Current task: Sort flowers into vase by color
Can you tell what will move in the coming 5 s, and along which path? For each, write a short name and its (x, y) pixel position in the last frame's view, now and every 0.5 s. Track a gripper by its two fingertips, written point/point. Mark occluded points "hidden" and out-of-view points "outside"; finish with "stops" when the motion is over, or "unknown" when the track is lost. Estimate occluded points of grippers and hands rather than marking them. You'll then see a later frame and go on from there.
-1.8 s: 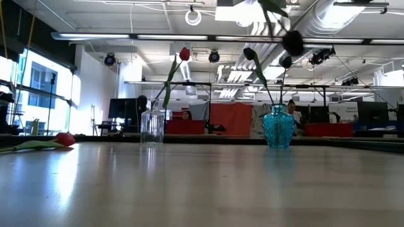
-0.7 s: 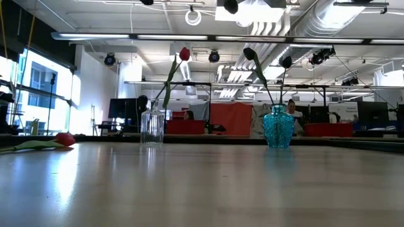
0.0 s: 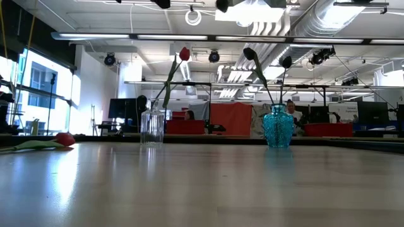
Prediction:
black tulip: (222, 3) (223, 5) (223, 5) (222, 4) (216, 2) (204, 2) (229, 7) (248, 19) (268, 30) (270, 47) (268, 63)
robot's left gripper: outside outside outside outside outside outside outside (261, 9)/(261, 9) (271, 36)/(271, 36) (271, 52)/(271, 52) (270, 66)/(270, 66)

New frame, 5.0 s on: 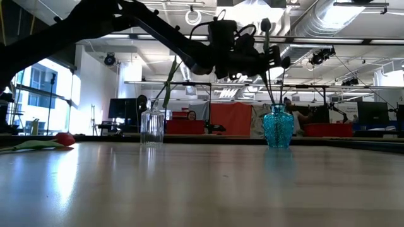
black tulip: (268, 63) (275, 63) (277, 71) (277, 79) (271, 83) (264, 85) stops
robot's left gripper: (270, 66)/(270, 66) (277, 64)/(277, 64) (276, 70)/(280, 69) (270, 76)/(279, 74) (259, 62)/(267, 58) (207, 61)/(215, 52) (60, 77)/(67, 75) outside outside/(11, 108) (16, 139)/(41, 139) (10, 157)/(33, 159)

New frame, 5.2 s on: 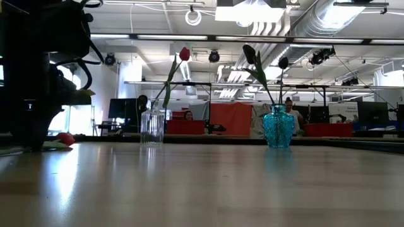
red tulip: (37, 146) (85, 92) (132, 37) (154, 24) (158, 38) (161, 46) (157, 53) (147, 70) (144, 67) stops
robot's left gripper: (27, 154)/(35, 154) (114, 54)/(114, 54) outside outside (158, 33)/(158, 33) (165, 44)/(165, 44) (162, 46)/(162, 45) (147, 50)/(150, 44) (144, 42)/(146, 31) (127, 9)/outside outside
robot's right gripper: outside outside outside outside outside outside outside outside outside outside (389, 105)/outside

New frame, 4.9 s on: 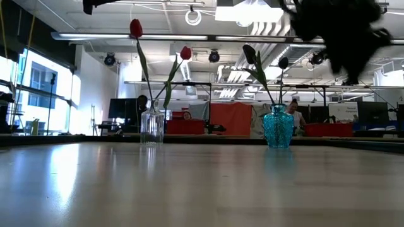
red tulip: hidden hidden hidden hidden hidden (361, 151) (371, 153) (381, 154) (386, 155) (335, 134) (217, 60)
robot's right gripper: (339, 74)/(353, 83) outside outside outside outside (363, 143)/(363, 143) (354, 110)/(356, 110) (369, 136)/outside (372, 161)/outside (375, 153)/(376, 153) (201, 45)/(201, 46)

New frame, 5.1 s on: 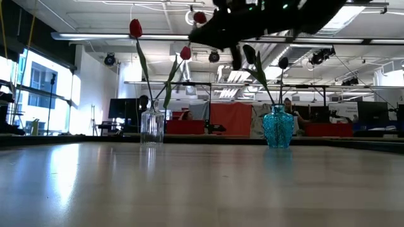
red tulip: (191, 43) (176, 32) (168, 34) (165, 41) (163, 53) (161, 69) (161, 76) stops
robot's left gripper: outside outside outside outside outside outside outside outside (106, 12)/(106, 12) (104, 12)/(104, 12) (105, 15)/(105, 15)
robot's right gripper: (191, 37)/(191, 38) (163, 12)/(163, 12) (165, 30)/(165, 30) (165, 31)/(165, 31) (161, 48)/(161, 48) (158, 56)/(165, 65) (194, 37)/(197, 45) (231, 8)/(231, 8) (244, 11)/(244, 11) (297, 26)/(297, 26) (304, 23)/(304, 23)

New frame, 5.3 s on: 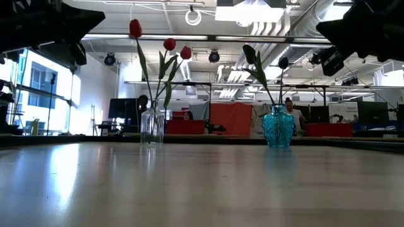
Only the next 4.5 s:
robot's left gripper: (105, 16)/(105, 16) (106, 19)/(106, 19) (107, 22)/(107, 22) (103, 24)/(103, 24) (102, 25)/(102, 25) (104, 46)/(104, 46) (105, 56)/(105, 56) stops
robot's right gripper: (318, 28)/(318, 28) (335, 97)/(335, 97) (336, 39)/(336, 39) (336, 39)/(336, 39) (337, 43)/(337, 43) stops

